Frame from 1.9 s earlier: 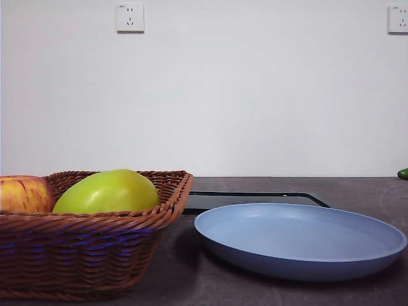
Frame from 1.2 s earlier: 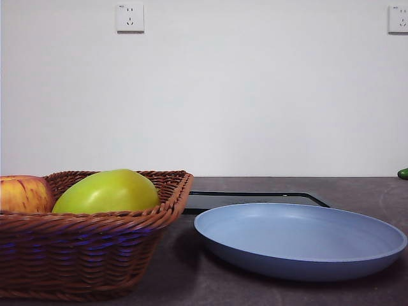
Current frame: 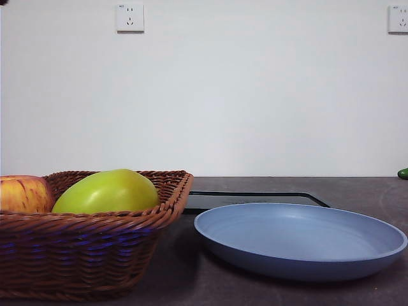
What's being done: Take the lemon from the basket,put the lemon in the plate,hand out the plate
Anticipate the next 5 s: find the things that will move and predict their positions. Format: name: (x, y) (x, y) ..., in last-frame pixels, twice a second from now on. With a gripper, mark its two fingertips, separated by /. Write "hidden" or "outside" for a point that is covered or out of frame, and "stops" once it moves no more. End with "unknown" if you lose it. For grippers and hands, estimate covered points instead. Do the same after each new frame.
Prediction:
blue plate: (300, 241) (300, 241) (300, 241) (300, 240) (298, 226) (314, 166) (325, 123) (325, 119) (323, 144) (319, 162) (309, 167)
yellow lemon: hidden hidden hidden hidden hidden hidden hidden hidden (139, 102) (231, 87) (296, 136)
left gripper: (4, 4)/(8, 1) (37, 27)/(41, 22) (45, 52)/(62, 29) (41, 59)/(68, 23) (46, 57)/(72, 20) (60, 104)/(96, 77) (82, 171)/(126, 157) (83, 200)/(126, 192) (99, 148)/(145, 143) (203, 96)/(262, 85) (270, 149)/(331, 144)
right gripper: outside outside (401, 121)/(407, 131) (369, 203)/(400, 215) (368, 211)/(383, 219) (391, 162)/(395, 168) outside outside (407, 157)/(407, 164) (399, 158)/(405, 166) (387, 162)/(395, 170)

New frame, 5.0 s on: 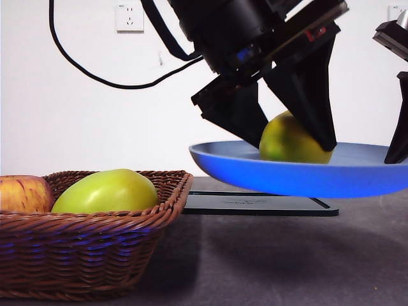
blue plate: (309, 168) (311, 164) (284, 157) (270, 181) (261, 194) stops
yellow lemon: (296, 140) (311, 136) (286, 136) (272, 165) (264, 183) stops
left gripper: (271, 152)/(331, 149) (277, 126)/(330, 105) outside outside outside outside (70, 34)/(75, 30) (40, 50)/(43, 43) (35, 52)/(37, 45) outside outside
right gripper: (386, 163)/(395, 170) (385, 158)/(393, 166) (349, 147)/(357, 155) (325, 174)/(332, 179) (314, 179)/(327, 186) (334, 104)/(344, 109) (351, 22)/(355, 24) (354, 70)/(357, 75) (353, 80)/(356, 87) stops

